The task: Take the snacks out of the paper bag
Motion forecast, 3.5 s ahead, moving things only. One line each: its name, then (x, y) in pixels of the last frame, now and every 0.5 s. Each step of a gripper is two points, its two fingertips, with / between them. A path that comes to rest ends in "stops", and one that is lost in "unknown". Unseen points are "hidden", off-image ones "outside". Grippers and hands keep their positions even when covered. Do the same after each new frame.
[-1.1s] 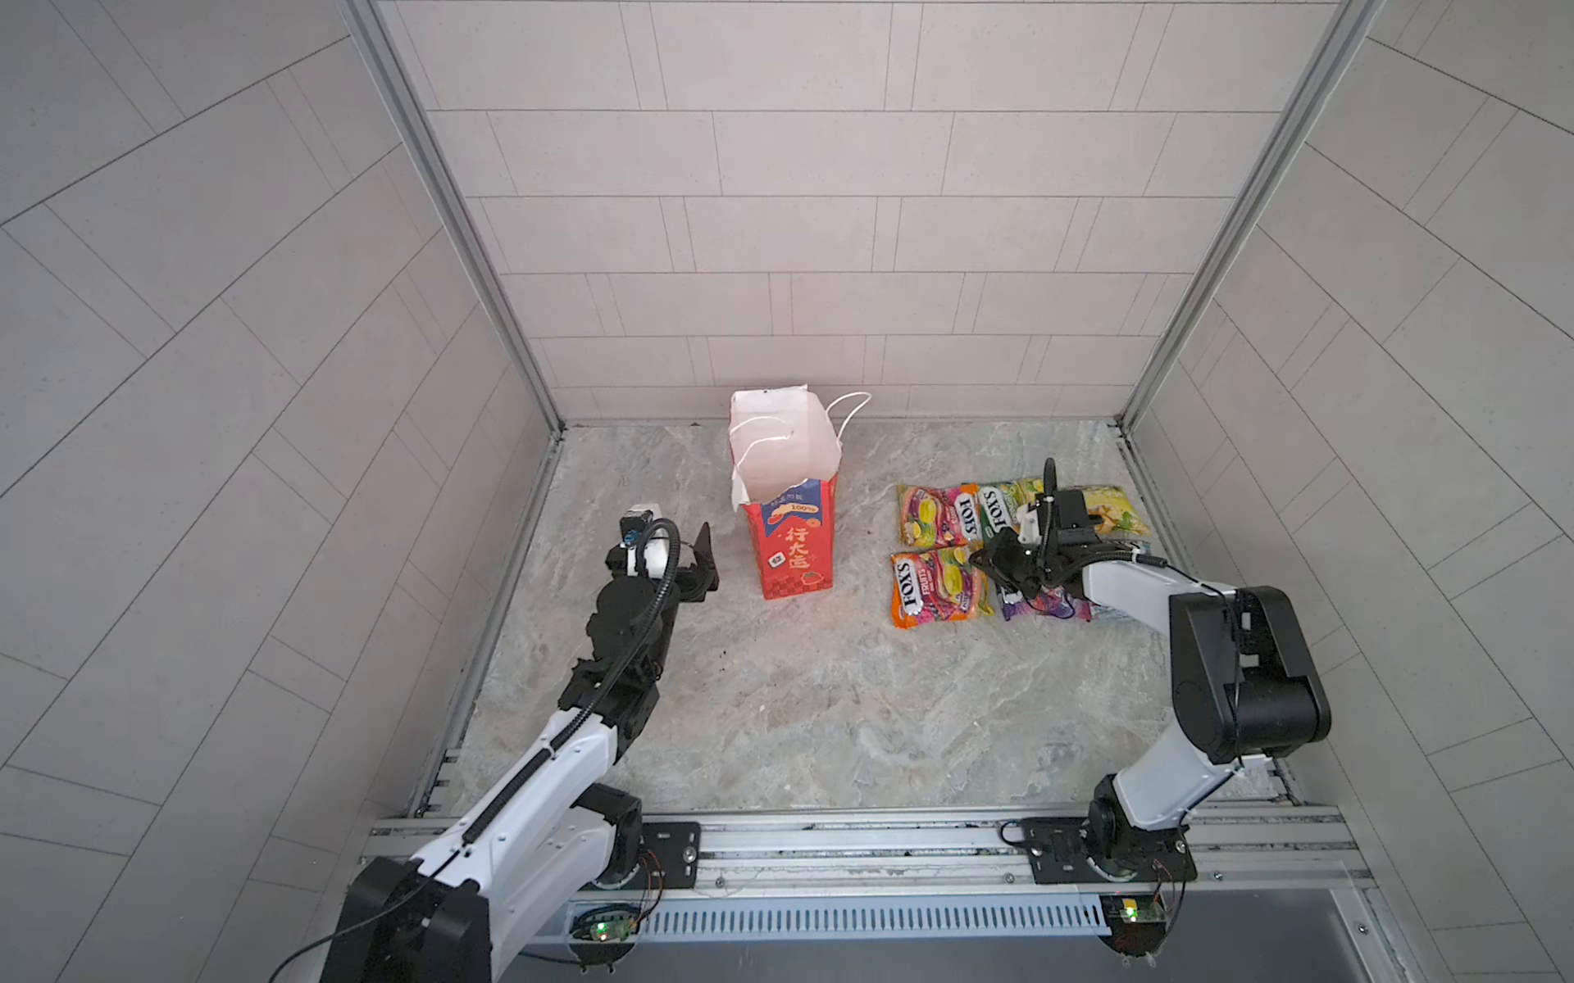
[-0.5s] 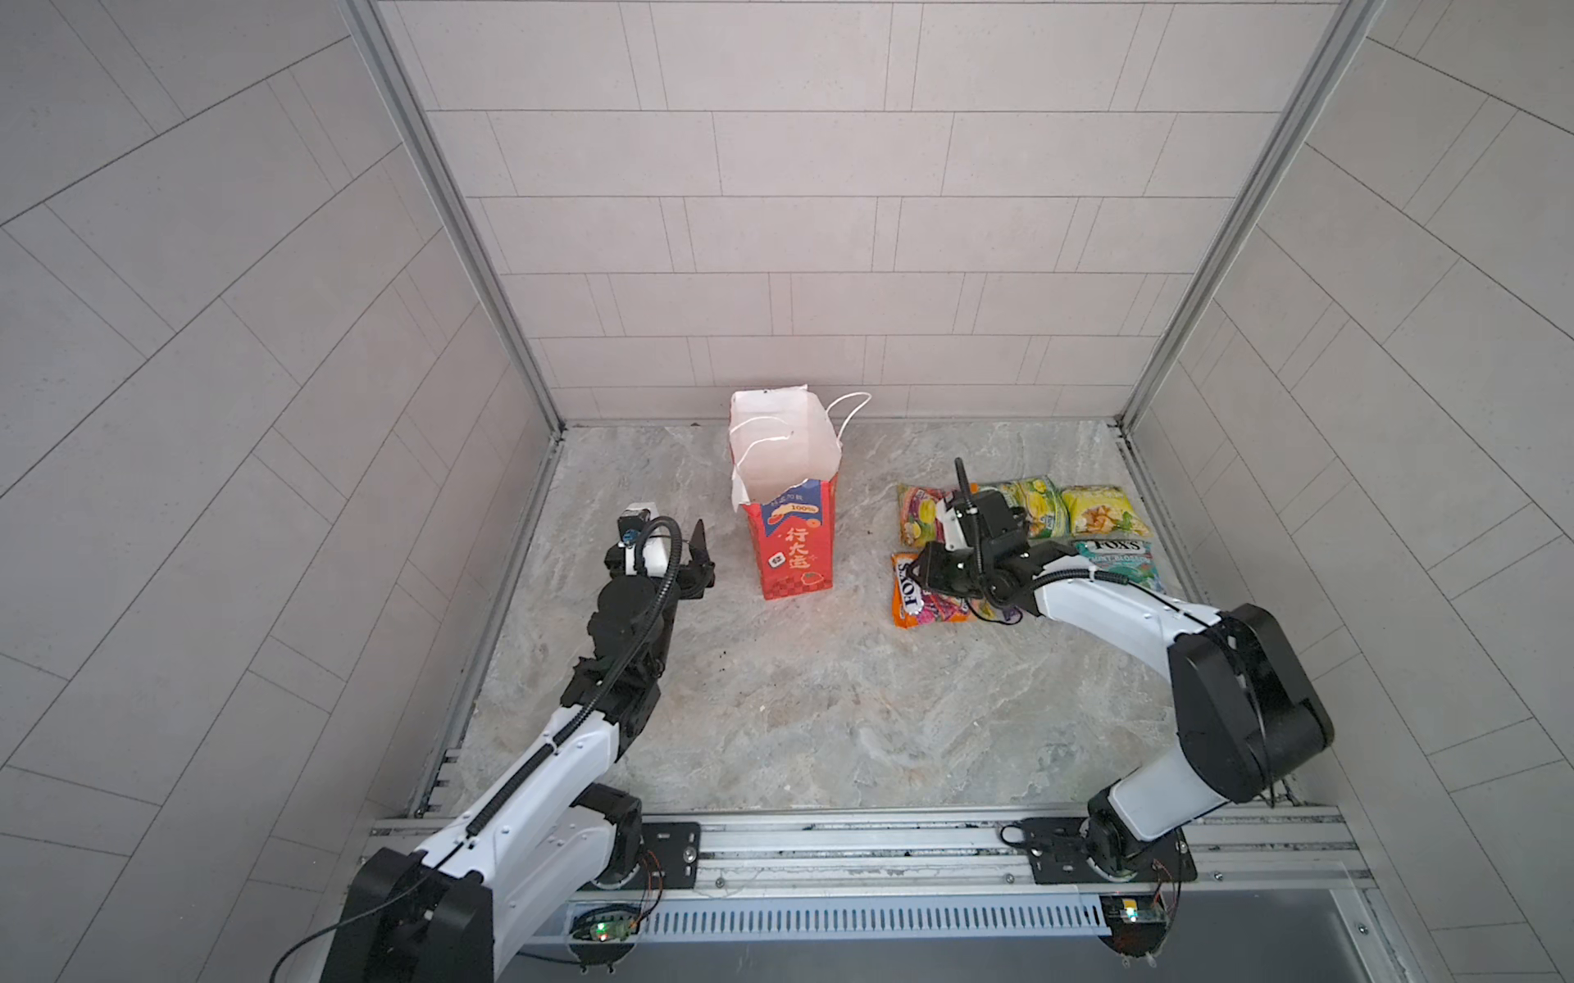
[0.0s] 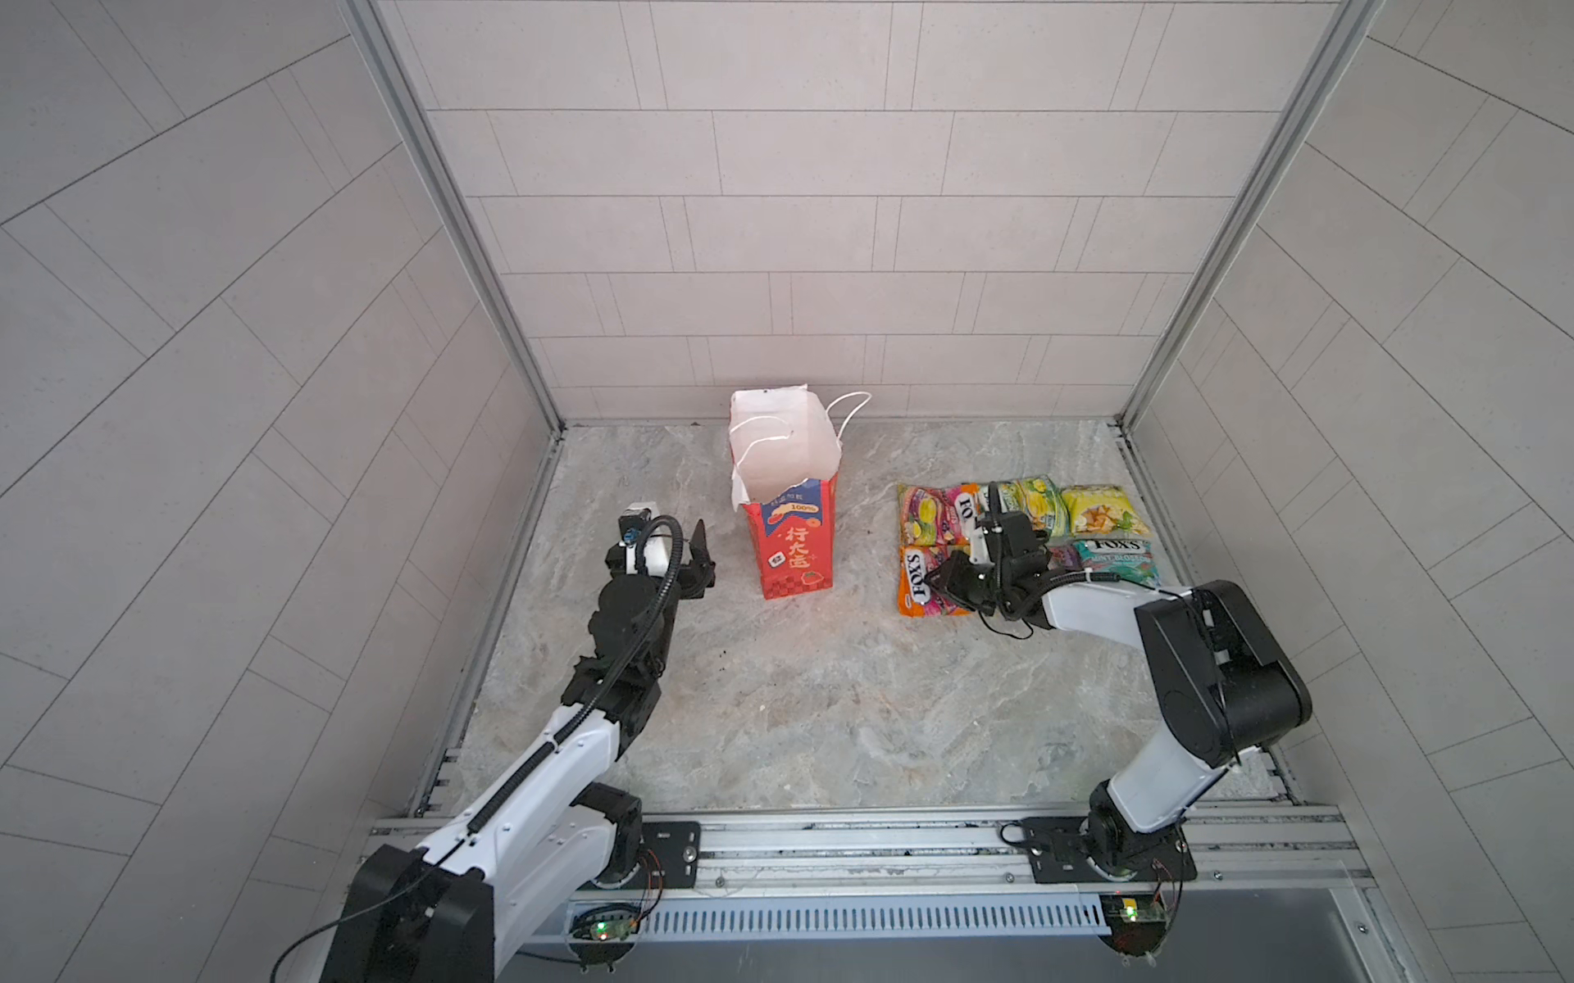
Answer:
left gripper: (649, 514)/(701, 519) (620, 528)/(696, 533) (595, 553)/(679, 546) (581, 571)/(658, 551) (581, 572)/(657, 551) (591, 571)/(666, 551) stops
right gripper: (927, 582)/(935, 570) (967, 552)/(975, 525) (1017, 560)/(1033, 527) (1050, 588)/(1077, 557) (1049, 584)/(1088, 558) (1039, 573)/(1101, 563) (1026, 565)/(1098, 560) (1021, 559)/(1094, 550)

